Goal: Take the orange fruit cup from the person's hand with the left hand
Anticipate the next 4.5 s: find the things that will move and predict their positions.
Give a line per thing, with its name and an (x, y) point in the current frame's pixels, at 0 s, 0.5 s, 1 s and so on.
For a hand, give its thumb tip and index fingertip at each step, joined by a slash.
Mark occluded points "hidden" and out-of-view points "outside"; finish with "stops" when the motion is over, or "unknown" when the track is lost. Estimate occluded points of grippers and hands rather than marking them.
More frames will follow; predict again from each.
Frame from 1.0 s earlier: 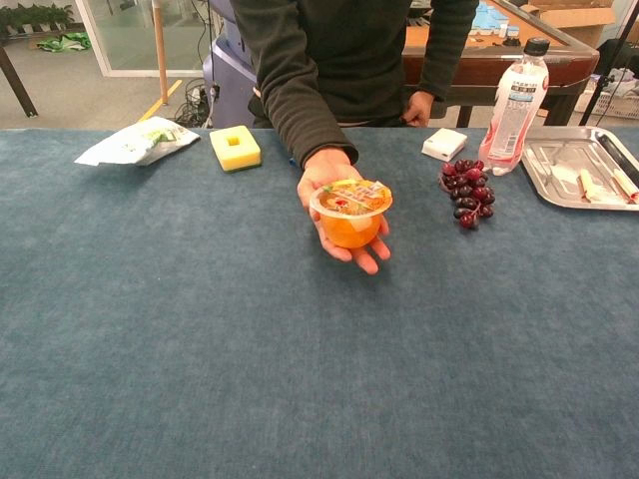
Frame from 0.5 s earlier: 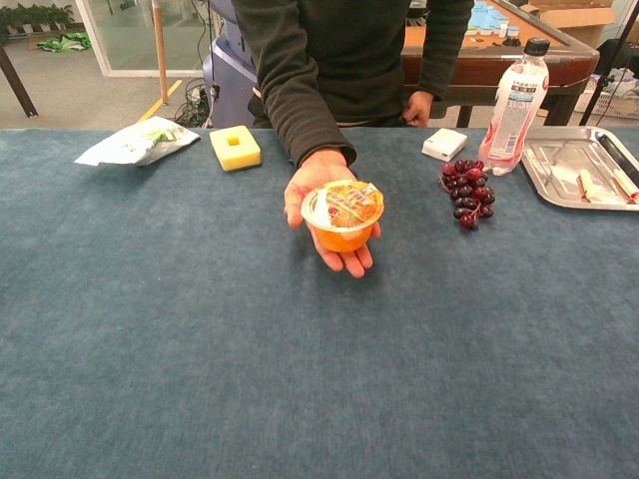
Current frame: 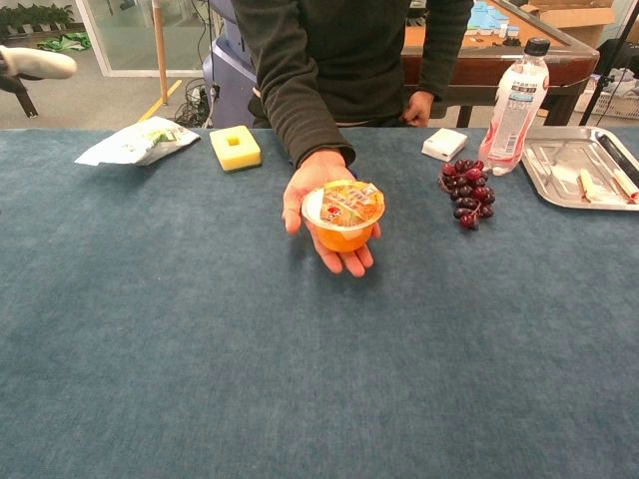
orange fruit cup: (343, 215) (342, 216) (339, 217) (340, 218) (343, 219) (342, 217) (301, 211) (212, 206) (193, 228) (184, 236)
robot's left hand: (0, 210)/(76, 68) (145, 207)/(246, 92) (256, 222)/(364, 134) (305, 239)/(409, 171) (323, 247)/(407, 195) (324, 246)/(383, 204) (286, 239)/(340, 194) (200, 231)/(248, 189) (186, 247)/(242, 180) (136, 215)/(193, 129)
human hand (as seen in image) on the left: (293, 232)/(337, 271) (291, 234)/(333, 273) (290, 235)/(330, 273) (290, 236)/(329, 273) (289, 236)/(329, 272) (286, 235)/(326, 270) (285, 235)/(327, 263) (289, 235)/(333, 253) (290, 236)/(334, 250) (291, 236)/(336, 249)

